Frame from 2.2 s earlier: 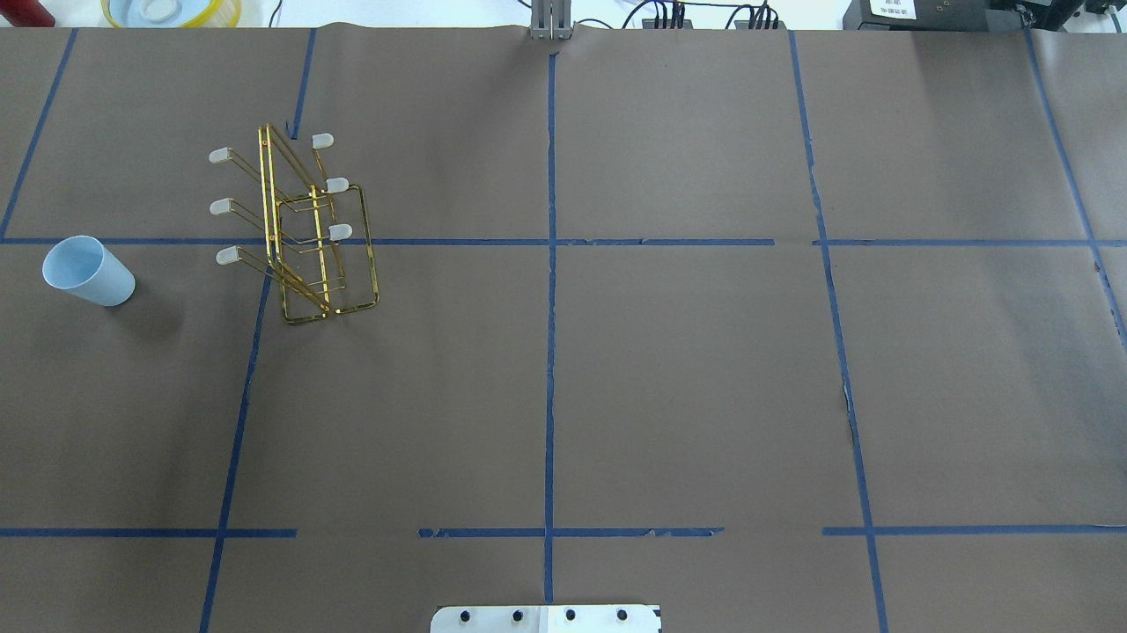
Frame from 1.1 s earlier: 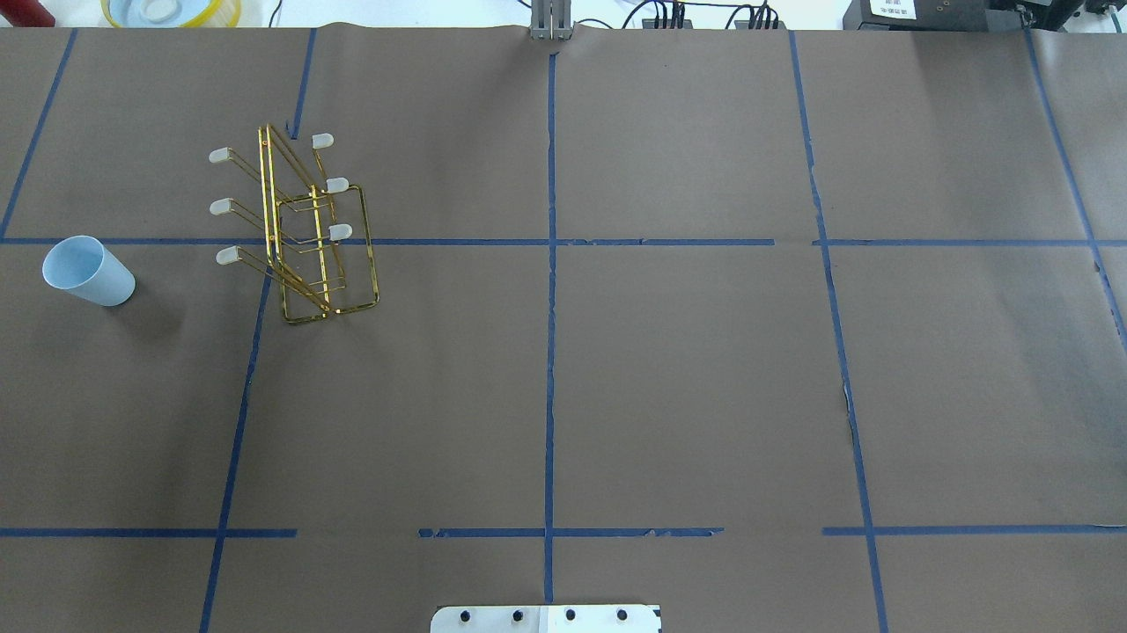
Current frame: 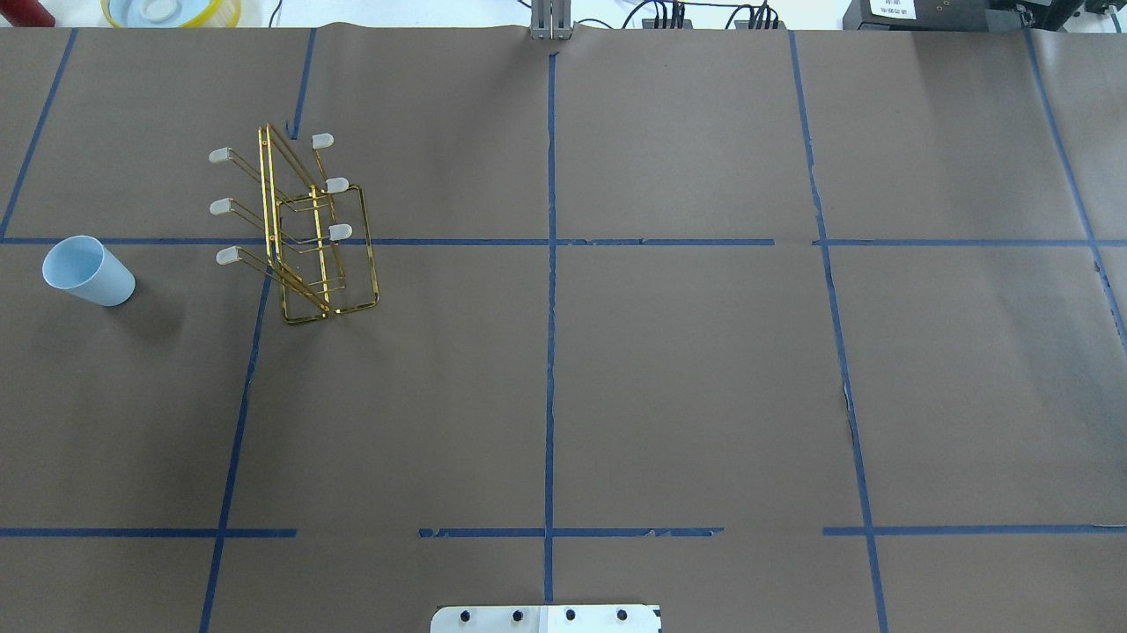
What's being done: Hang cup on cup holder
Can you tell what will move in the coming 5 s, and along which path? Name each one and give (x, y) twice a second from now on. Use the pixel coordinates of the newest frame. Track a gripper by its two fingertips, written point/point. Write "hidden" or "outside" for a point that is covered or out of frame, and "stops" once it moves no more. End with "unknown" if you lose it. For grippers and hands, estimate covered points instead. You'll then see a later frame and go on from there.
robot's left gripper: outside outside outside outside/(54, 157) (6, 230)/(78, 219) outside/(67, 255) (5, 288)/(81, 278) (36, 292)/(109, 284) (52, 294)/(124, 286) (51, 289)/(122, 280) (52, 270)/(121, 258)

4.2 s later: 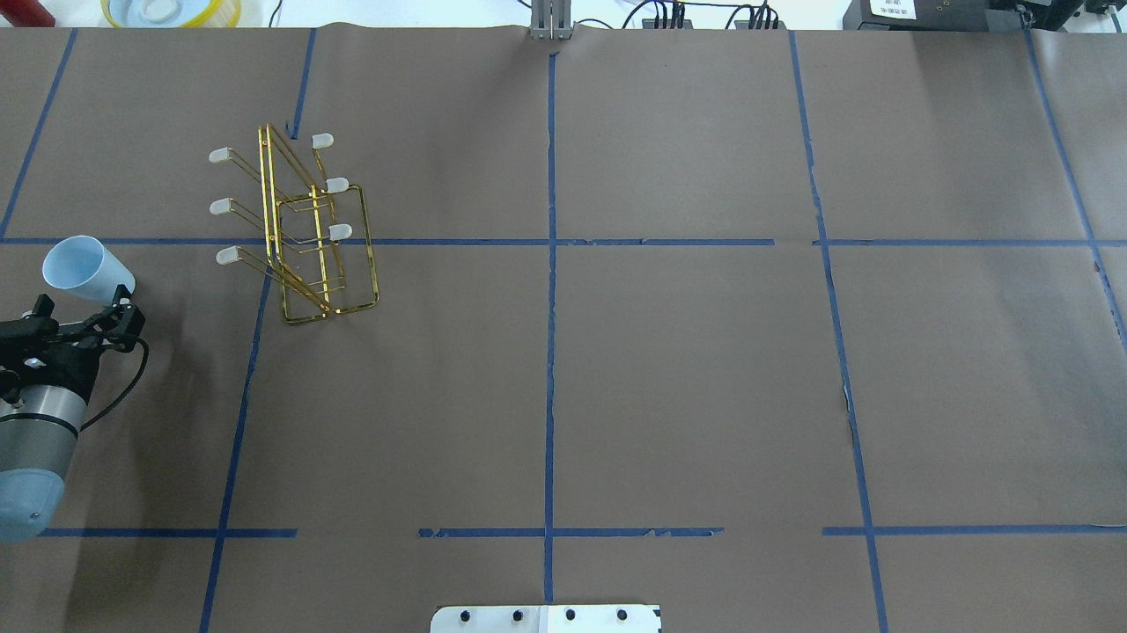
light blue cup: (88, 271) (87, 270) (87, 268) (86, 267) (86, 267) (86, 267) (89, 264) (89, 253) (51, 217) (33, 203) (35, 186)
robot's left gripper: (53, 295)/(125, 288) (50, 281)/(121, 271) (59, 269)/(126, 257) (72, 272)/(137, 260) (75, 272)/(139, 261) (80, 274)/(141, 263) (90, 270)/(135, 262) (93, 257)/(138, 250) (53, 221)/(107, 218) (15, 201)/(80, 209) (10, 179)/(79, 200)

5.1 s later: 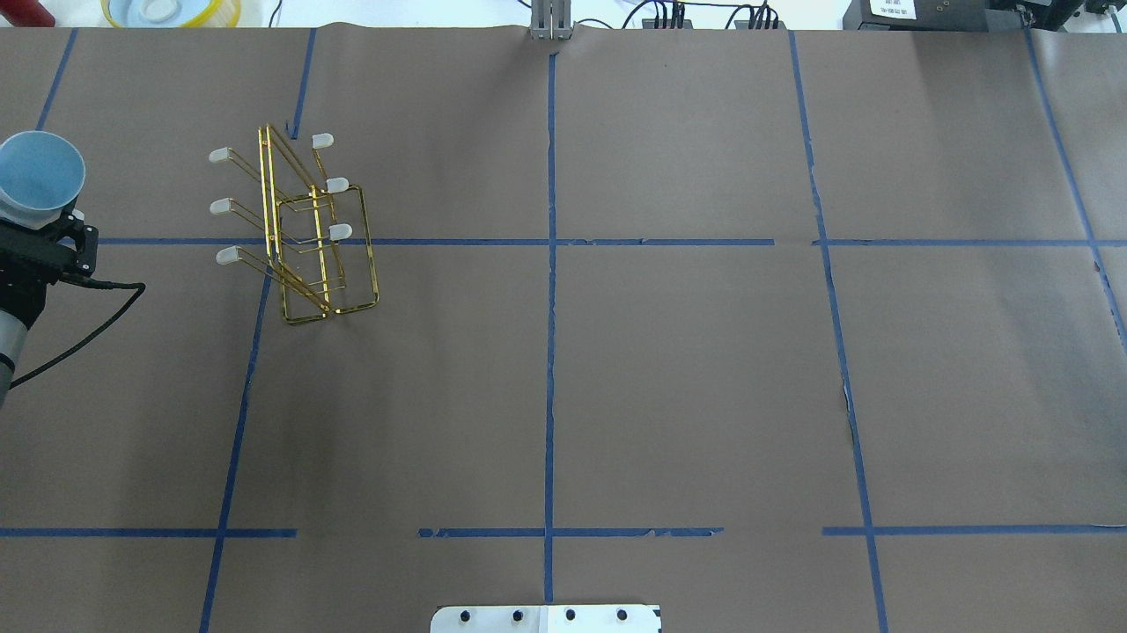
light blue cup: (37, 181) (23, 162) (9, 143) (18, 157) (59, 196) (109, 222) (143, 228) (178, 234) (207, 242) (221, 255) (235, 269)
robot's left gripper: (2, 166)/(72, 192) outside/(21, 157) outside outside (49, 162)/(29, 188) (107, 192)/(80, 212) (152, 203)/(121, 221) (184, 212)/(153, 228) (211, 217)/(180, 232) (224, 218)/(192, 234) (224, 218)/(193, 234)

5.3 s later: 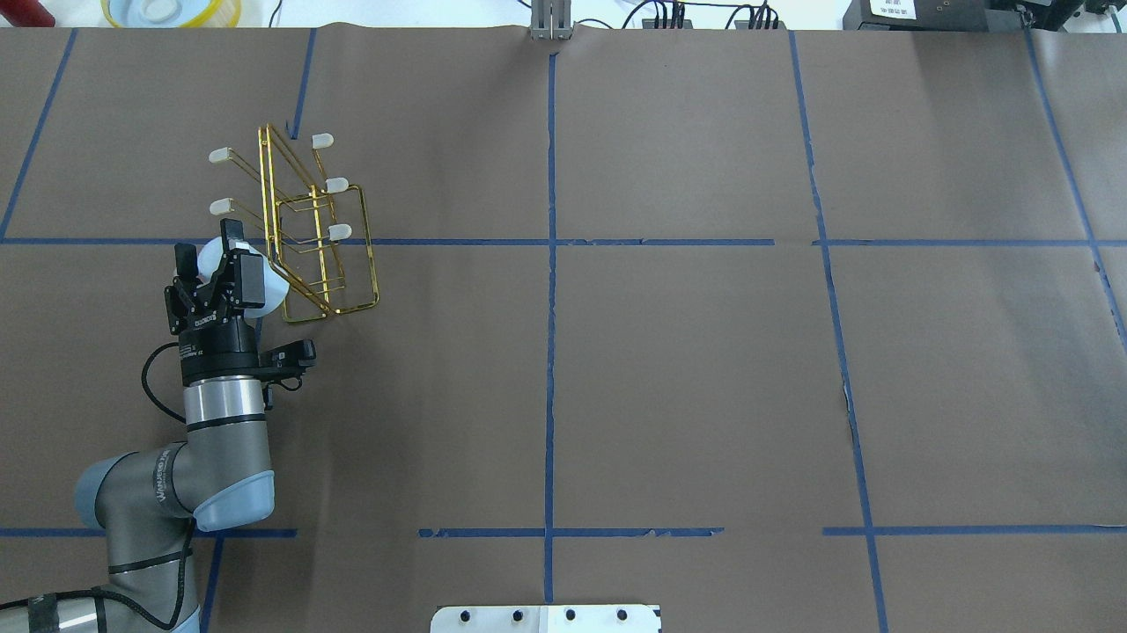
robot's left gripper: (229, 220)/(190, 240) (228, 220)/(186, 242) (184, 215)/(145, 239) (95, 203)/(79, 232) (2, 191)/(40, 226) (18, 203)/(107, 241) (102, 245)/(187, 283) (161, 273)/(224, 308) (123, 268)/(171, 309) (21, 273)/(60, 303) outside

